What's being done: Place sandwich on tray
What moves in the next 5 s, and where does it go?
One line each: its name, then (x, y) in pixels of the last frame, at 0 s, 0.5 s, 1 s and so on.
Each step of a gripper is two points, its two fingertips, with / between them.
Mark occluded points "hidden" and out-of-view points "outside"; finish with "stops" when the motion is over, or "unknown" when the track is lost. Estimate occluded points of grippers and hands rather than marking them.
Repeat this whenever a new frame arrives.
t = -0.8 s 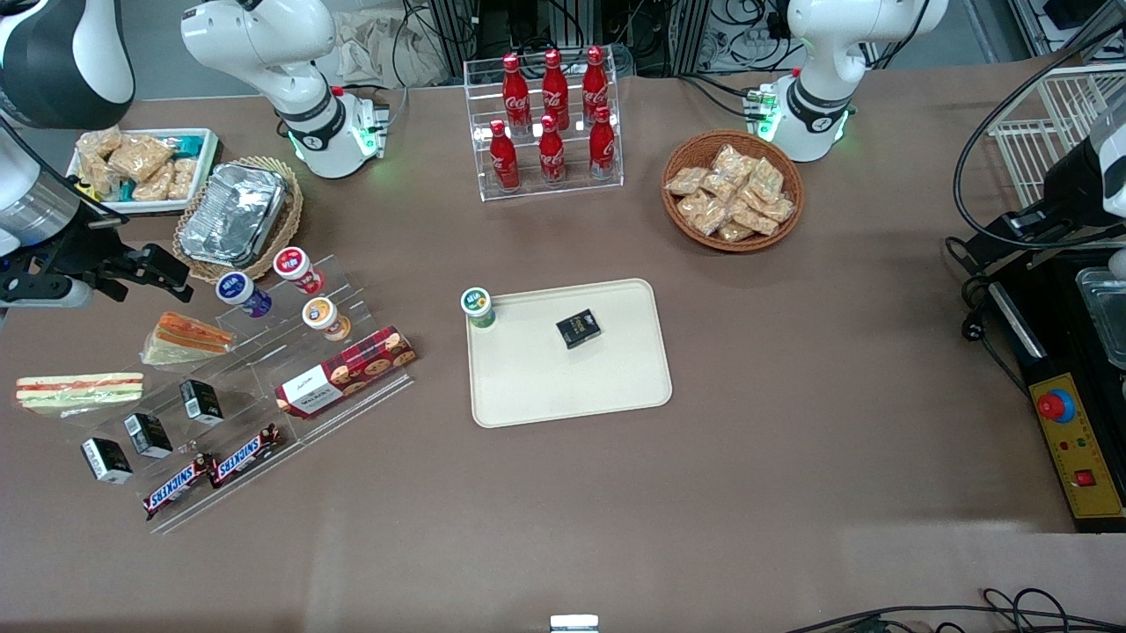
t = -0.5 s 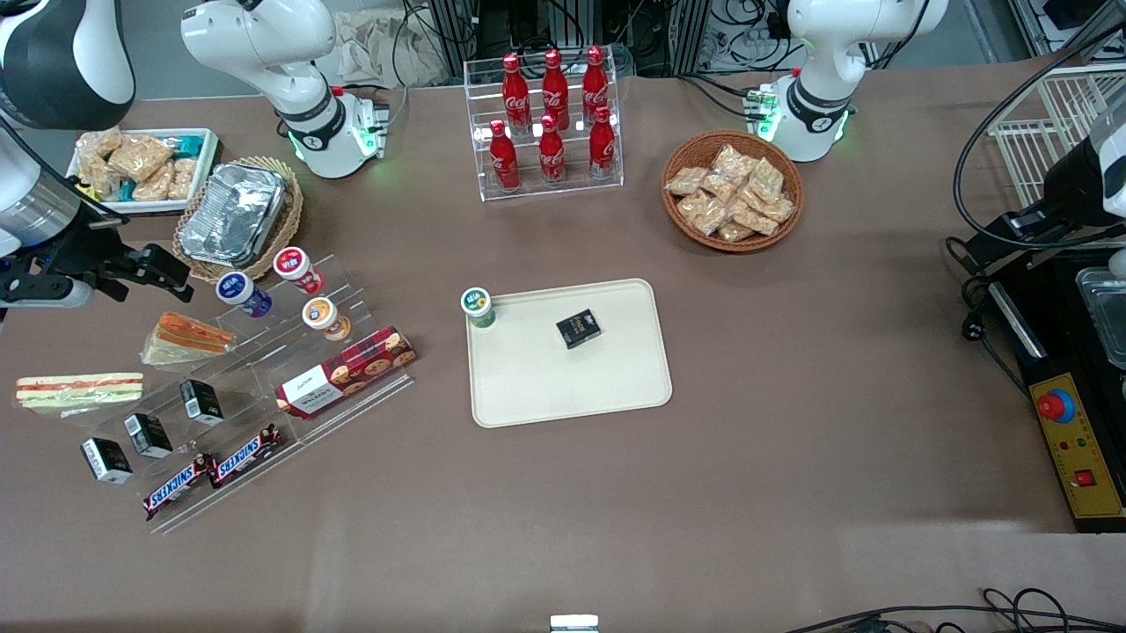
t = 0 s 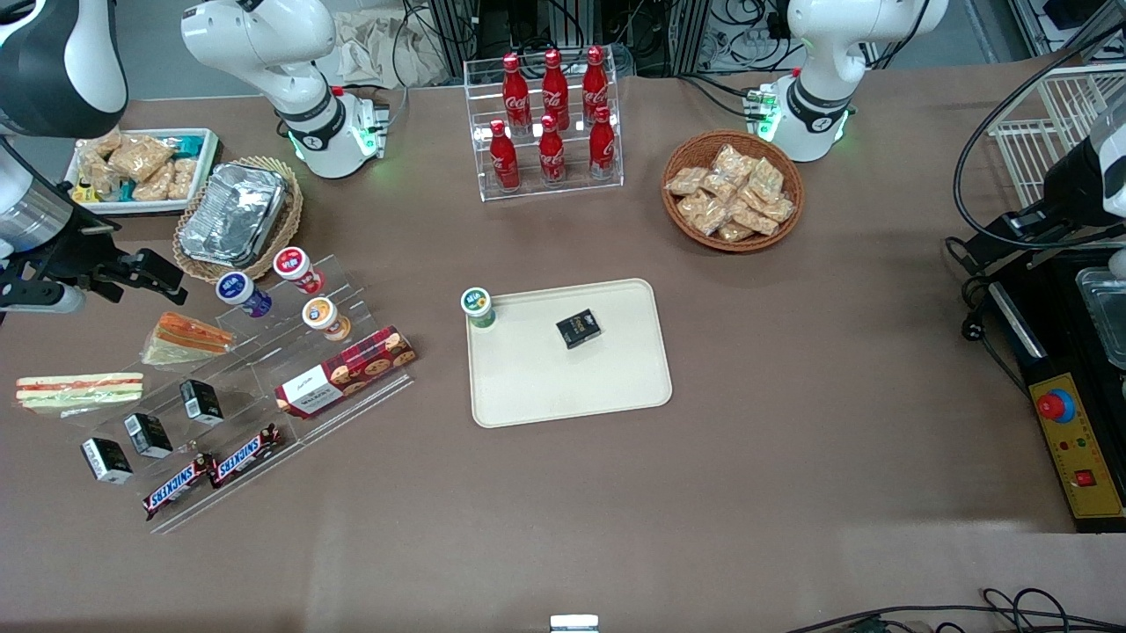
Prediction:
wrapped triangular white sandwich: (81, 392) (81, 392) (81, 392) (81, 392) (81, 392) (81, 394) (80, 397) (79, 400) (79, 399) (79, 397) (230, 395)
gripper: (124, 298)/(183, 299) (97, 291)/(150, 302) (56, 303)/(87, 340) (17, 323)/(28, 370) (42, 357)/(42, 408) (63, 362)/(61, 412) (68, 366)/(65, 415) (72, 391)/(70, 412) (46, 393)/(46, 412) (55, 395)/(64, 411) (216, 394)/(236, 399)

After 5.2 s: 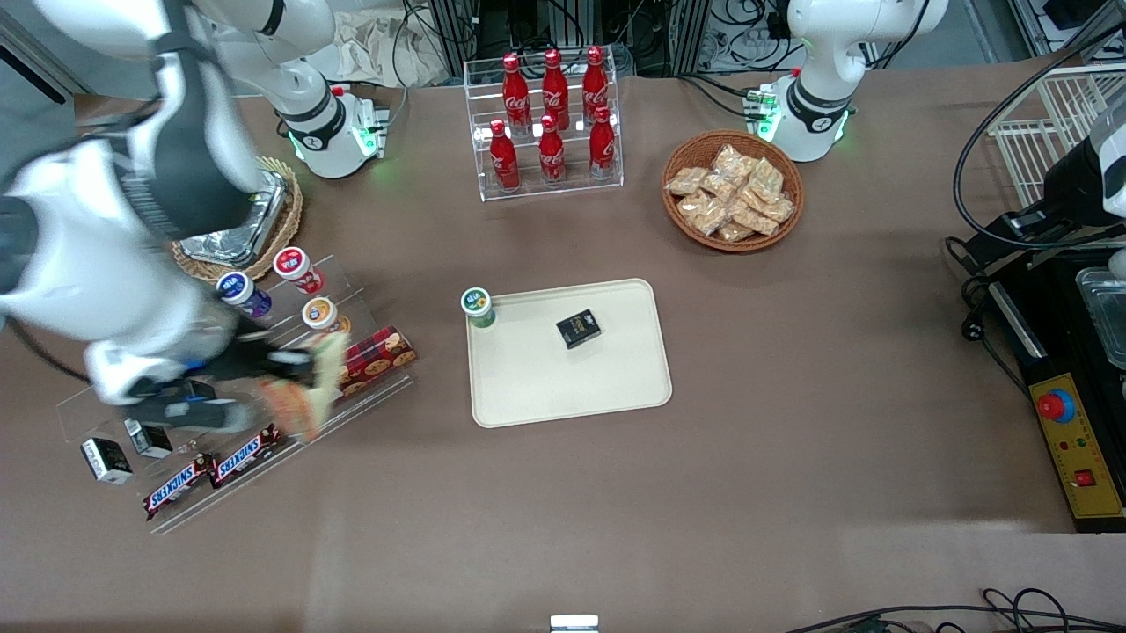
wrapped triangular white sandwich: (304, 392) (439, 396) (499, 400) (544, 394) stops
gripper: (293, 379)/(315, 381) (428, 375)/(446, 371) (484, 389)/(497, 377) (525, 387)/(538, 372) (537, 387)/(547, 372) (538, 392)/(556, 366) (500, 417)/(538, 380) (389, 435)/(444, 406) (232, 395)/(296, 383) (131, 365)/(195, 365) (82, 349)/(143, 355)

